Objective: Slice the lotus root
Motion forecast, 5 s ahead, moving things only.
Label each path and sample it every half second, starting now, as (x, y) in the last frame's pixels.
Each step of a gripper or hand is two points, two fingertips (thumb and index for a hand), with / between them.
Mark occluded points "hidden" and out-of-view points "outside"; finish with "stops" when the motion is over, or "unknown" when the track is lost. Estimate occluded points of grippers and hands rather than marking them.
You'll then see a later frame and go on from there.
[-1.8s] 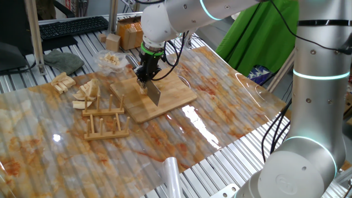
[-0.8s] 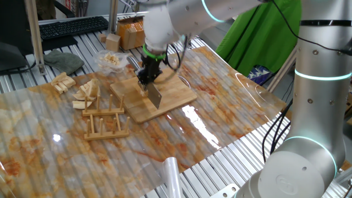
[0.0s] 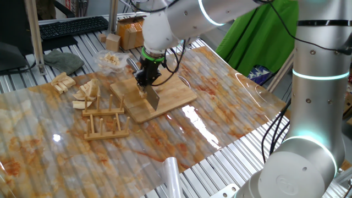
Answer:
steel cleaver: (146, 87) (146, 85) (146, 83) (147, 85) (146, 86) (146, 83) (146, 80) (144, 74) (142, 68) (141, 64) (140, 63)
human hand: outside outside outside outside outside outside outside outside (121, 61)/(116, 69) (130, 60)/(130, 67) (134, 62)/(137, 71)
gripper: (142, 89)/(142, 89) (143, 86)/(143, 86) (143, 86)/(143, 86) (144, 89)/(144, 89) (144, 88)/(144, 88) (144, 86)/(144, 86) (144, 83)/(144, 83) (140, 75)/(140, 75) (139, 68)/(139, 68) (139, 63)/(139, 63) (139, 62)/(139, 62)

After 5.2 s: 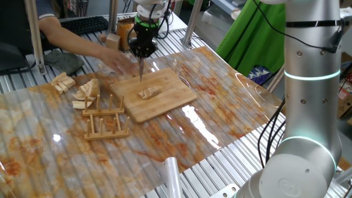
steel cleaver: (140, 62) (141, 63) (142, 64) (143, 67) (148, 76) (152, 83) (154, 84) stops
gripper: (140, 62)/(140, 62) (140, 62)/(140, 62) (139, 64)/(139, 64) (139, 68)/(139, 68) (144, 79)/(144, 79) (148, 84)/(148, 84) (150, 86)/(150, 86) (150, 88)/(150, 88) (149, 92)/(149, 92) (148, 90)/(149, 90) (149, 89)/(150, 89)

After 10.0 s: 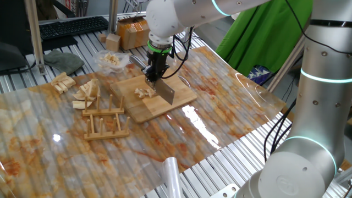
gripper: (154, 85)/(154, 85) (155, 85)/(155, 85) (153, 92)/(153, 92) (152, 93)/(152, 93) (152, 91)/(153, 91) (155, 87)/(155, 87) (157, 85)/(157, 85) (155, 88)/(156, 88) (154, 93)/(154, 93) (152, 93)/(153, 93) (156, 87)/(156, 87)

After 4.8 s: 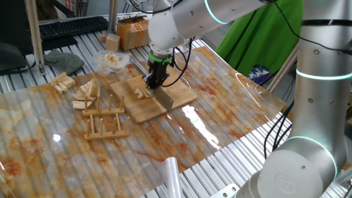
steel cleaver: (156, 90) (161, 84) (162, 82) (162, 82) (159, 85) (159, 87) (158, 87) (158, 86) (159, 84) (162, 82) (163, 83)
gripper: (154, 90)/(154, 90) (156, 85)/(156, 85) (157, 84)/(157, 84) (158, 84)/(158, 84) (156, 88)/(156, 88) (154, 89)/(155, 89) (155, 90)/(155, 90) (154, 90)/(154, 90) (155, 86)/(156, 86) (158, 84)/(158, 84) (159, 84)/(159, 84)

